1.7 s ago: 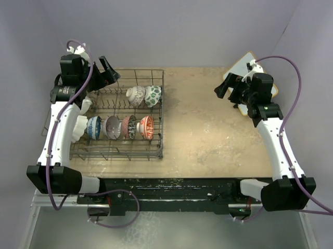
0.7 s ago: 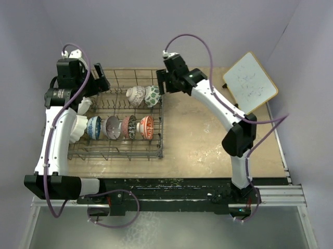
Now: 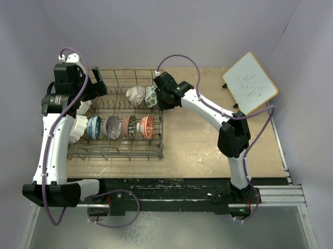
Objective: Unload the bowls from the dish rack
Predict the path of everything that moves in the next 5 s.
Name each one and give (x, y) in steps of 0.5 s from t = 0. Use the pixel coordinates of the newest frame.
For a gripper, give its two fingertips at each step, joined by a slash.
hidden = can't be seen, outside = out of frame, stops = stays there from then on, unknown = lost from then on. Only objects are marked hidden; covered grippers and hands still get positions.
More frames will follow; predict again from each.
wire dish rack: (108, 114) (115, 113) (126, 113) (138, 113) (138, 113) (138, 111) (138, 105) stops
pink bowl with black floral interior: (129, 127) (134, 127) (145, 127) (158, 127) (158, 127) (158, 125) (157, 119) stops
orange and white bowl: (146, 128) (152, 127) (162, 126) (176, 127) (176, 127) (176, 125) (175, 118) stops
grey-purple bowl: (112, 128) (117, 127) (128, 127) (141, 128) (141, 128) (141, 126) (141, 119) stops
blue and white bowl: (94, 128) (99, 128) (110, 128) (123, 129) (123, 129) (123, 127) (123, 120) stops
green leaf-patterned bowl: (152, 96) (157, 95) (167, 95) (180, 95) (180, 95) (179, 94) (179, 88) (178, 86) (178, 86) hidden hidden
brown-patterned white bowl: (136, 96) (141, 95) (151, 95) (163, 96) (163, 96) (163, 95) (162, 88) stops
white scalloped bowl: (76, 129) (81, 129) (92, 130) (105, 131) (105, 131) (105, 129) (106, 121) stops
small white handled bowl: (81, 105) (85, 105) (95, 106) (107, 106) (107, 106) (107, 105) (108, 98) stops
robot's left gripper: (87, 93)/(107, 88) (84, 95)/(105, 88) (85, 97)/(105, 90) (89, 100)/(108, 92) (81, 106)/(96, 99) (85, 105)/(86, 105) (86, 95)/(87, 95) (75, 97)/(93, 92) (67, 93)/(88, 86) (89, 92)/(111, 87) (87, 98)/(109, 93)
robot's right gripper: (161, 109)/(165, 108) (164, 108)/(164, 108) (183, 107)/(183, 107) (188, 99)/(201, 100) (189, 91)/(204, 92) (188, 91)/(202, 92) (187, 90)/(201, 92) (190, 93)/(203, 94) (191, 97)/(202, 98) (165, 96)/(175, 95) (153, 106)/(162, 106)

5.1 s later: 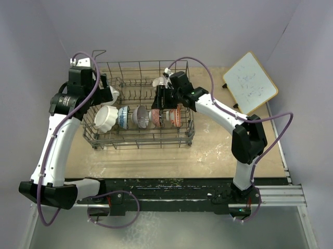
pink bowl with black floral interior: (157, 116) (157, 116) (157, 116) (157, 116) (158, 115) (151, 102) (189, 82) (223, 104) (224, 116) stops
robot's left gripper: (87, 99)/(109, 95) (87, 100)/(109, 96) (88, 102)/(110, 98) (88, 102)/(109, 98) (88, 103)/(109, 98) (90, 102)/(111, 98) (94, 101)/(115, 97) (99, 99)/(119, 95) (97, 98)/(117, 95) (95, 99)/(115, 96) (95, 101)/(115, 97)
robot's right gripper: (152, 107)/(161, 107) (150, 108)/(158, 108) (154, 114)/(160, 115) (154, 114)/(154, 114) (154, 114)/(154, 114) (152, 100)/(152, 100) (186, 80)/(186, 80) (215, 101)/(215, 101) (215, 117)/(215, 117) (213, 113)/(217, 114) (199, 85)/(209, 88)

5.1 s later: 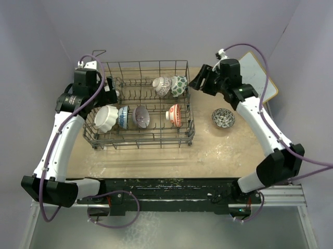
orange and white bowl: (174, 116) (174, 116) (174, 116) (174, 116) (175, 115) (177, 99) (223, 99) (230, 109) (228, 116) (224, 117) (223, 118)
robot's left gripper: (96, 101)/(116, 97) (99, 103)/(119, 98) (99, 103)/(119, 99) (100, 103)/(120, 99) (100, 103)/(120, 99) stops
robot's right gripper: (189, 85)/(199, 88) (167, 105)/(176, 107) (170, 105)/(178, 107) (170, 109)/(177, 110) (169, 112)/(169, 112) (170, 99)/(170, 99) (216, 92)/(216, 92) (221, 108)/(221, 108) (219, 115)/(219, 115) (213, 117)/(216, 117) (213, 113)/(220, 113)

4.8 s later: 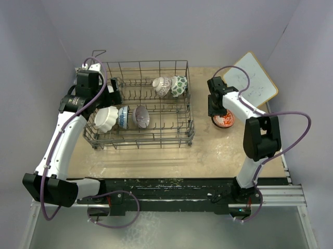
grey-purple bowl: (141, 117) (141, 117) (141, 117) (141, 117) (141, 117) (142, 116) (143, 108) (161, 90) (201, 100) (225, 111) (226, 114)
robot's left gripper: (103, 103)/(122, 98) (103, 103)/(122, 99) (103, 105)/(122, 101) (98, 110)/(118, 105) (95, 112)/(115, 108) (94, 112)/(115, 108) (96, 112)/(116, 108) (98, 110)/(118, 107) (101, 109)/(120, 106) stops
robot's right gripper: (213, 116)/(219, 116) (214, 106)/(220, 106) (175, 89)/(183, 88) (141, 111)/(148, 109) (129, 117)/(136, 115) (134, 120)/(135, 120) (134, 117)/(134, 117) (150, 89)/(150, 89) (206, 94)/(206, 94) (216, 110)/(216, 110) (218, 113)/(218, 113)

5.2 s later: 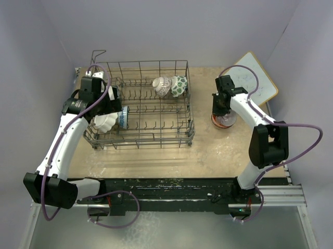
robot's left gripper: (102, 111)/(121, 107) (102, 111)/(121, 107) (103, 110)/(122, 107) (102, 110)/(122, 106) (102, 111)/(121, 107) (110, 108)/(129, 110) (114, 106)/(131, 112) (116, 106)/(131, 111) (118, 111)/(126, 114) (118, 111)/(120, 112) (118, 109)/(120, 110)
robot's right gripper: (216, 115)/(216, 115) (214, 115)/(217, 115) (215, 113)/(217, 113) (214, 118)/(215, 118) (214, 117)/(215, 117) (217, 101)/(220, 101) (219, 106)/(222, 106) (217, 105)/(220, 105) (217, 105)/(219, 105) (217, 106)/(219, 107) (217, 108)/(219, 109)

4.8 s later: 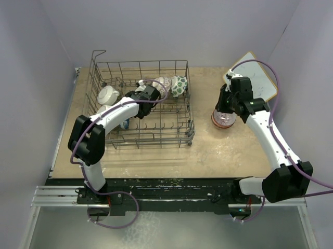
blue and white bowl: (124, 118) (124, 115) (124, 112) (124, 108) (135, 104) (162, 100) (172, 99) (178, 100) (193, 99) (214, 106) (225, 114)
robot's left gripper: (118, 111)/(120, 111) (118, 107)/(119, 108) (116, 102)/(117, 102) (116, 99)/(117, 100) (123, 94)/(124, 95) (152, 97)/(153, 97) (164, 96)/(164, 96) (167, 96)/(167, 96) (153, 91)/(170, 90) (139, 95)/(155, 92) (140, 96)/(156, 93)
robot's right gripper: (217, 107)/(219, 107) (216, 109)/(219, 109) (216, 109)/(219, 109) (216, 108)/(218, 108) (215, 106)/(218, 106) (205, 88)/(214, 88) (184, 96)/(193, 95) (186, 98)/(186, 98) (191, 100)/(191, 100) (227, 111)/(227, 111) (236, 118)/(236, 118)

